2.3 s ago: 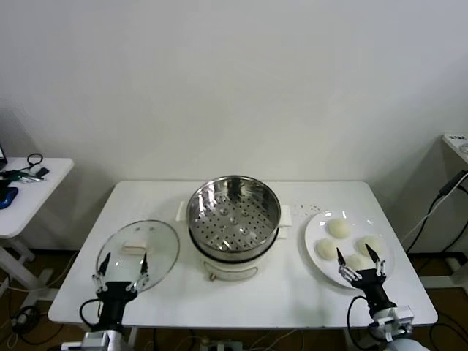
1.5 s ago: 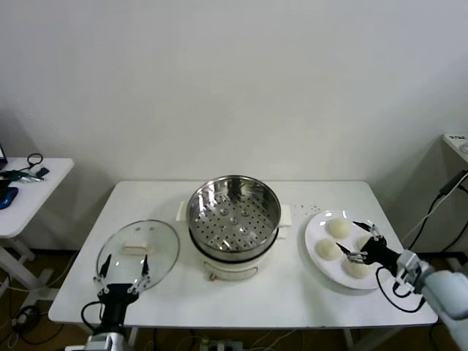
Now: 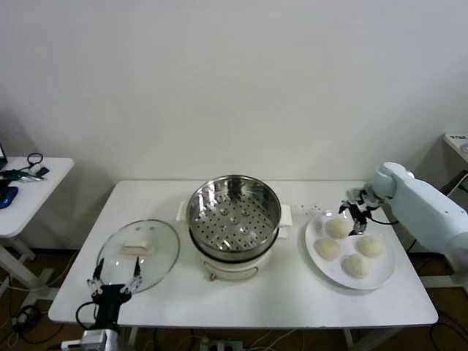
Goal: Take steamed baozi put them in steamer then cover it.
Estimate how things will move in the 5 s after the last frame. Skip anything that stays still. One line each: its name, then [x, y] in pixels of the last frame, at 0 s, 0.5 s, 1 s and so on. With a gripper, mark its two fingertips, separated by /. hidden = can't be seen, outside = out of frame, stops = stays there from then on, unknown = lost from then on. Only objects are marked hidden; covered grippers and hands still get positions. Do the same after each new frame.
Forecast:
white baozi: [339, 228] [339, 228] [339, 228] [334, 209] [303, 178] [258, 173] [239, 188] [233, 201] stops
robot's left gripper: [102, 258]/[136, 257] [104, 258]/[138, 257] [104, 259]/[137, 258] [104, 261]/[138, 260] [109, 263]/[142, 263] [107, 268]/[141, 268] [106, 271]/[139, 271] [103, 274]/[137, 273] [100, 274]/[134, 272] [98, 271]/[133, 270] [99, 269]/[134, 267]
robot's right gripper: [341, 215]/[350, 237] [338, 219]/[347, 240] [339, 220]/[346, 237] [328, 197]/[337, 212] [286, 167]/[303, 178] [238, 174]/[259, 177] [225, 194]/[245, 193] [225, 204]/[245, 203] [225, 199]/[250, 198] [237, 179]/[263, 185] [299, 179]/[313, 203]

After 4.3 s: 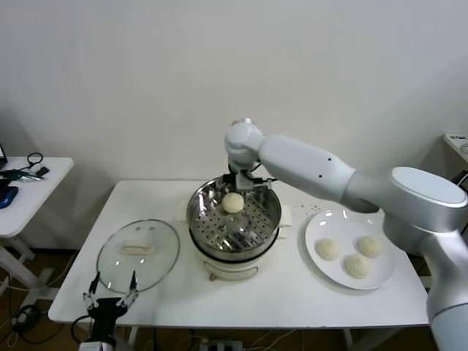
white baozi: [328, 249] [328, 249] [328, 249] [328, 248] [328, 247] [328, 246] [317, 233] [287, 202] [258, 172] [226, 195] [215, 217]
robot's left gripper: [99, 272]/[133, 270] [99, 270]/[133, 269] [99, 271]/[134, 269] [99, 273]/[133, 271] [98, 276]/[133, 274] [99, 275]/[134, 273] [101, 275]/[136, 273] [109, 271]/[143, 270] [115, 269]/[148, 270] [117, 273]/[150, 274] [118, 273]/[151, 275]
robot's right gripper: [227, 188]/[253, 189] [271, 172]/[292, 192] [324, 203]/[334, 228] [335, 232]/[342, 256] [329, 239]/[335, 263] [328, 240]/[332, 258] [325, 219]/[328, 237] [298, 173]/[300, 191] [250, 168]/[252, 187] [220, 192]/[222, 211] [215, 212]/[218, 231]

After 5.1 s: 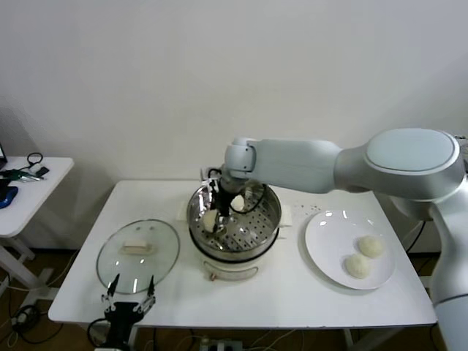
white baozi: [358, 265] [358, 265] [358, 265] [358, 265] [358, 265] [358, 265] [358, 265] [358, 264] [348, 242] [310, 210] [268, 199]
robot's left gripper: [118, 274]/[151, 275] [118, 274]/[151, 275] [120, 273]/[153, 273] [116, 271]/[150, 271] [109, 274]/[143, 273] [109, 276]/[143, 275] [108, 282]/[142, 281] [109, 284]/[143, 283] [111, 285]/[145, 284] [112, 285]/[146, 285] [106, 284]/[141, 283]
robot's right gripper: [215, 214]/[218, 233] [216, 210]/[220, 235] [246, 190]/[251, 214] [307, 199]/[315, 225] [346, 232]/[356, 258] [358, 251]/[368, 277] [356, 255]/[366, 281] [356, 257]/[365, 278] [342, 233]/[354, 252] [301, 189]/[320, 202] [249, 199]/[273, 203]

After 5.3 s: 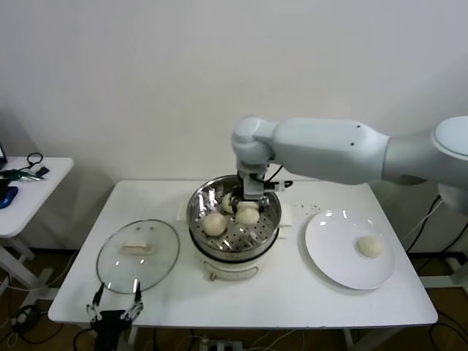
white baozi: [247, 214] [241, 235] [239, 237] stops
white baozi: [370, 246] [370, 246] [370, 246] [370, 246] [370, 246] [370, 246] [370, 246] [369, 245] [369, 245] [365, 239] [347, 210]
robot's left gripper: [103, 283]/[138, 281] [102, 283]/[137, 282] [103, 282]/[138, 280] [104, 280]/[138, 279] [107, 277]/[141, 277] [108, 272]/[142, 272] [109, 272]/[144, 272] [107, 274]/[142, 274] [108, 274]/[143, 274] [108, 275]/[143, 275] [112, 274]/[147, 275]
robot's right gripper: [236, 218]/[260, 218] [232, 238]/[256, 235] [228, 241]/[257, 237] [233, 218]/[262, 219] [290, 183]/[312, 202] [354, 208]/[368, 233] [381, 229]/[392, 254] [375, 234]/[385, 258] [367, 235]/[376, 259] [366, 237]/[372, 255] [346, 205]/[351, 222]

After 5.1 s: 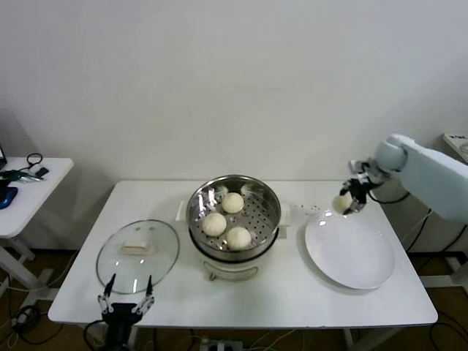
white baozi: [344, 204] [298, 176] [264, 184] [255, 207] [256, 216] stops
robot's left gripper: [114, 273]/[149, 274] [127, 271]/[161, 274] [128, 269]/[162, 273] [128, 268]/[161, 273] [129, 267]/[162, 271] [128, 266]/[161, 270] [129, 263]/[162, 268] [127, 258]/[160, 262] [128, 253]/[161, 258] [122, 243]/[153, 254] [133, 239]/[146, 258]
robot's right gripper: [339, 195]/[343, 212] [294, 163]/[296, 181] [259, 180]/[262, 198] [256, 202]/[259, 220] [257, 209]/[261, 229] [257, 202]/[262, 225] [262, 175]/[265, 200] [274, 159]/[266, 185] [307, 153]/[287, 171] [342, 172]/[317, 182] [362, 206]/[335, 212]

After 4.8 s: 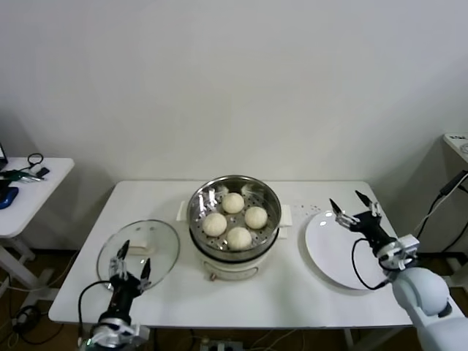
glass lid with white handle: [138, 256] [138, 256] [138, 256] [139, 254] [140, 252] [140, 251] [135, 252] [121, 245] [135, 233] [168, 217] [202, 208]
robot's left gripper: [128, 240]/[149, 257] [135, 238]/[140, 257] [135, 231]/[137, 249] [135, 225]/[137, 242] [136, 221]/[139, 237] [140, 226]/[141, 233] [138, 228]/[139, 230] [125, 221]/[126, 223] [113, 203]/[114, 205] [159, 186]/[160, 188] [201, 176]/[202, 179]
robot's right gripper: [357, 194]/[331, 201] [367, 216]/[339, 223] [370, 222]/[342, 228] [369, 223]/[341, 229] [365, 224]/[338, 231] [361, 225]/[334, 232] [360, 225]/[333, 233] [363, 222]/[337, 230] [366, 220]/[339, 229] [367, 218]/[341, 227] [370, 220]/[344, 228]

